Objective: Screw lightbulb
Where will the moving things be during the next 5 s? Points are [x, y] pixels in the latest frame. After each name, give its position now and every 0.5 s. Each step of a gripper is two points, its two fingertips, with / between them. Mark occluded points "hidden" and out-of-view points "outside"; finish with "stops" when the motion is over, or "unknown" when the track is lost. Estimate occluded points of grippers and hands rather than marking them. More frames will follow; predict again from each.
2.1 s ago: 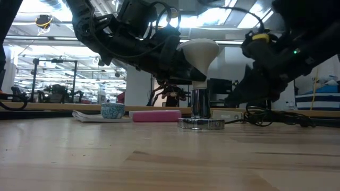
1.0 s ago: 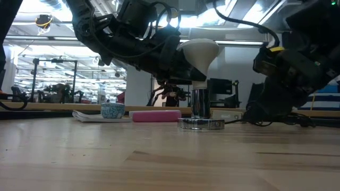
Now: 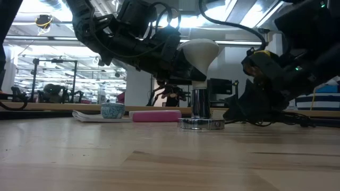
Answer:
robot's right gripper: [224, 106]/[224, 106] [216, 101]/[216, 102] [215, 105]/[215, 105] [223, 112]/[224, 112] [219, 112]/[219, 112] [218, 113]/[218, 113] [213, 97]/[213, 97] [208, 100]/[208, 100] [204, 112]/[204, 112] [217, 111]/[217, 111] [216, 108]/[216, 108]

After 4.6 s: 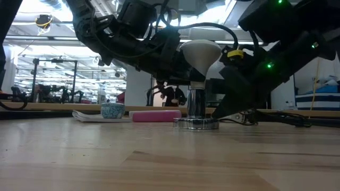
robot's right gripper: [219, 111]/[219, 111] [217, 105]/[217, 105] [208, 93]/[208, 93] [213, 99]/[213, 99] [258, 45]/[258, 45] [261, 47]/[261, 47] [230, 71]/[230, 71] [195, 105]/[195, 105] [206, 116]/[206, 116] [209, 118]/[209, 118] [227, 111]/[227, 111]

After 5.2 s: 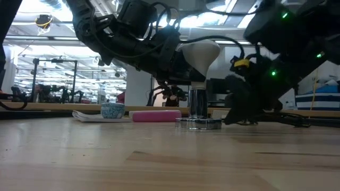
robot's right gripper: [227, 113]/[227, 113] [226, 95]/[226, 95] [212, 102]/[212, 102] [218, 113]/[218, 113] [223, 114]/[223, 114] [217, 90]/[217, 90] [210, 113]/[210, 113] [219, 111]/[219, 111] [215, 105]/[215, 105] [212, 90]/[212, 90] [214, 112]/[214, 112]

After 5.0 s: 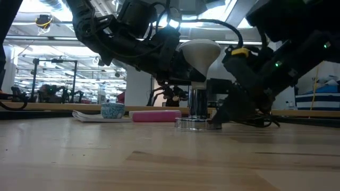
robot's right gripper: [214, 112]/[214, 112] [218, 116]/[218, 116] [219, 112]/[219, 112] [215, 106]/[215, 106] [215, 97]/[215, 97] [216, 116]/[216, 116] [214, 113]/[214, 113] [210, 110]/[210, 110] [218, 85]/[218, 85] [223, 106]/[223, 106] [219, 116]/[219, 116]

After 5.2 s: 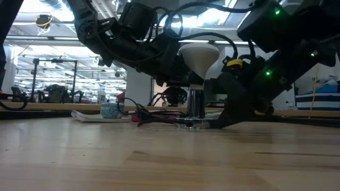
robot's right gripper: [216, 116]/[216, 116] [214, 114]/[214, 114] [218, 103]/[218, 103] [216, 85]/[216, 85] [213, 110]/[213, 110] [220, 115]/[220, 115] [218, 111]/[218, 111] [215, 94]/[215, 94] [214, 83]/[214, 83] [209, 108]/[209, 108] [212, 116]/[212, 116]

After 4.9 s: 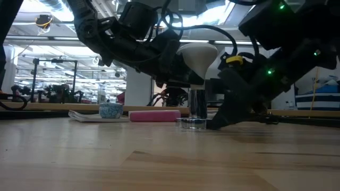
white light bulb: [197, 64] [198, 63] [198, 62] [198, 62] [198, 62] [198, 61] [199, 61] [200, 60] [200, 60] [203, 55] [207, 54]
chrome lamp base with cord: [198, 112] [198, 112] [197, 112] [198, 112] [199, 112] [199, 112] [199, 112] [198, 112] [199, 112] [203, 112] [206, 112]
robot's left gripper: [198, 86]/[202, 83] [197, 88]/[201, 86] [198, 88]/[201, 86] [198, 88]/[201, 85] [200, 86]/[203, 83] [200, 85]/[203, 82] [200, 86]/[203, 82] [200, 85]/[203, 82] [201, 83]/[204, 80] [205, 79]/[208, 74] [208, 78]/[211, 73]
robot's right gripper: [211, 117]/[211, 117] [215, 115]/[215, 115] [215, 110]/[215, 110] [211, 98]/[211, 98] [217, 78]/[217, 78] [224, 110]/[224, 110] [220, 114]/[220, 114] [216, 109]/[216, 109] [224, 83]/[224, 83] [237, 76]/[237, 76] [230, 80]/[230, 80]

